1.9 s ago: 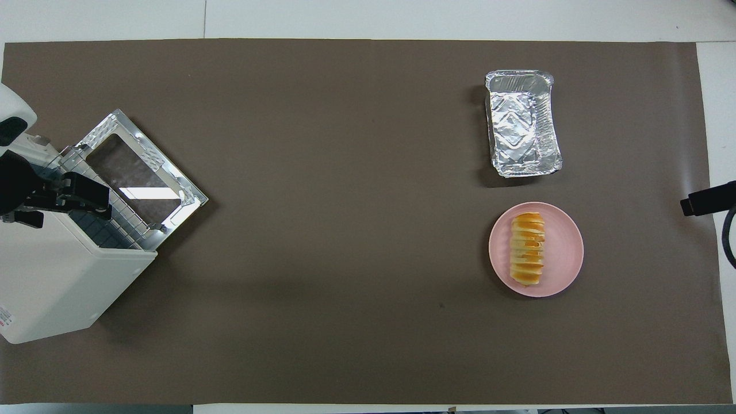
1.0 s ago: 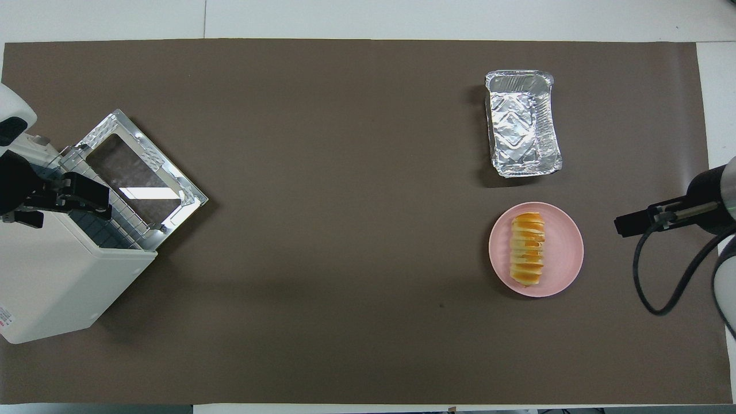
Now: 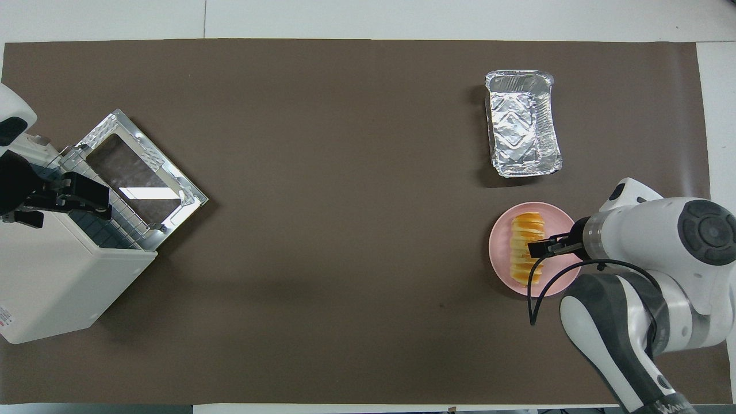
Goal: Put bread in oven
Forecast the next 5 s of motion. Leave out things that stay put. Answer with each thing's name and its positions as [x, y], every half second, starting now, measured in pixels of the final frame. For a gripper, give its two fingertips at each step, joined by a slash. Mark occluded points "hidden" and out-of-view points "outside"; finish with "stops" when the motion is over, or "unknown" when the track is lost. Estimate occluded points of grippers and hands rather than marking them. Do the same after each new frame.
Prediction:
golden ridged bread loaf: [527, 247] [527, 248] [527, 248] [525, 248] [524, 248] [542, 143] [521, 123] [513, 122] stops
robot's right gripper: [559, 231]/[519, 241] [546, 233]/[508, 244] [533, 237]/[519, 241] [530, 238]/[525, 240] [550, 186]/[545, 187] [544, 130]/[539, 131] [529, 110]/[524, 111] [521, 110]/[516, 111] [542, 107]/[513, 116] [578, 96]/[537, 109] [575, 108]/[541, 120]

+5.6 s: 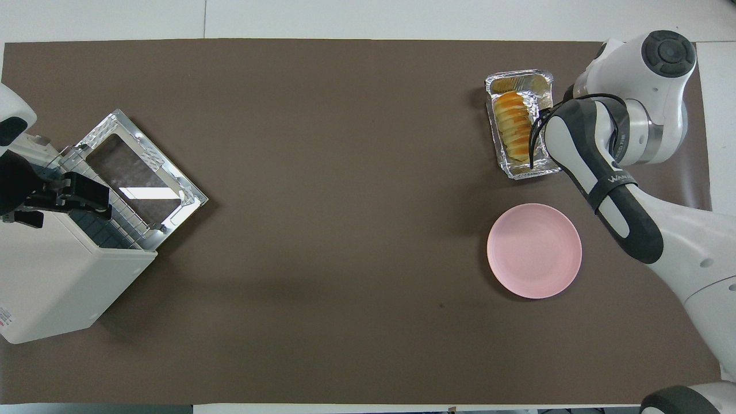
golden ridged bread loaf: [513, 127] [516, 131] [448, 133] [369, 142] [331, 169] [335, 176] stops
aluminium foil tray: [524, 124] [522, 131] [450, 130] [371, 141] [333, 167] [337, 176] stops
robot's left gripper: [105, 212]/[41, 221] [105, 212]/[41, 221] [105, 212]/[41, 221] [105, 212]/[41, 221] [105, 212]/[41, 221] [105, 212]/[41, 221] [106, 208]/[42, 216] [113, 203]/[49, 211] [207, 192]/[146, 194] [368, 164]/[319, 167] [394, 176]/[351, 177]
robot's right gripper: [551, 115]/[550, 115] [555, 115]/[554, 115] [468, 123]/[467, 123] [380, 148]/[379, 148] [369, 172]/[368, 172] [379, 174]/[356, 169] [452, 146]/[409, 132] [566, 113]/[518, 114] [692, 128]/[638, 140] outside/[684, 169] outside/[693, 185]

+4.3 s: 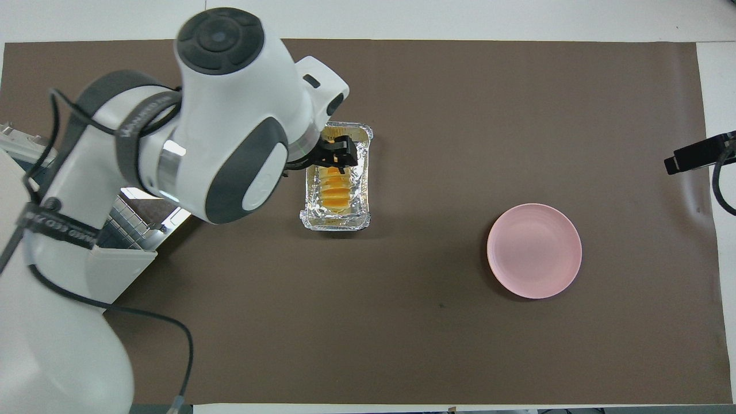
golden ridged bread loaf: [335, 176] [335, 176] [335, 176] [335, 176] [291, 170] [206, 159] [126, 153] [106, 177] [90, 192] [82, 202] [79, 209]
aluminium foil tray: [337, 176] [337, 176] [337, 176] [338, 177] [293, 172] [205, 163] [124, 158] [105, 182] [91, 194] [84, 200] [81, 205]
robot's left gripper: [335, 165]/[283, 169] [392, 175]/[348, 177] [391, 175]/[349, 176] [379, 183]/[358, 184] [358, 187]/[357, 187] [272, 141]/[272, 141] [154, 132]/[153, 132] [144, 163]/[144, 163] [122, 180]/[122, 180] [115, 193]/[114, 194] [113, 197]/[110, 198]
robot's right gripper: [734, 148]/[673, 162] outside/[687, 182] outside/[701, 185] outside/[710, 193] outside/[705, 192] stops

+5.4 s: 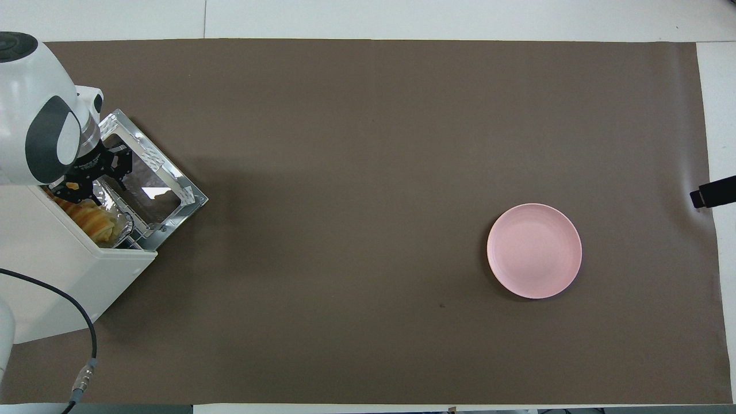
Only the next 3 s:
robot's left gripper: [121, 188]/[99, 202] [120, 142]/[75, 170] [107, 138]/[51, 163] [139, 181]/[76, 195] [129, 211]/[65, 219] [134, 210]/[71, 218] [134, 209]/[72, 216]

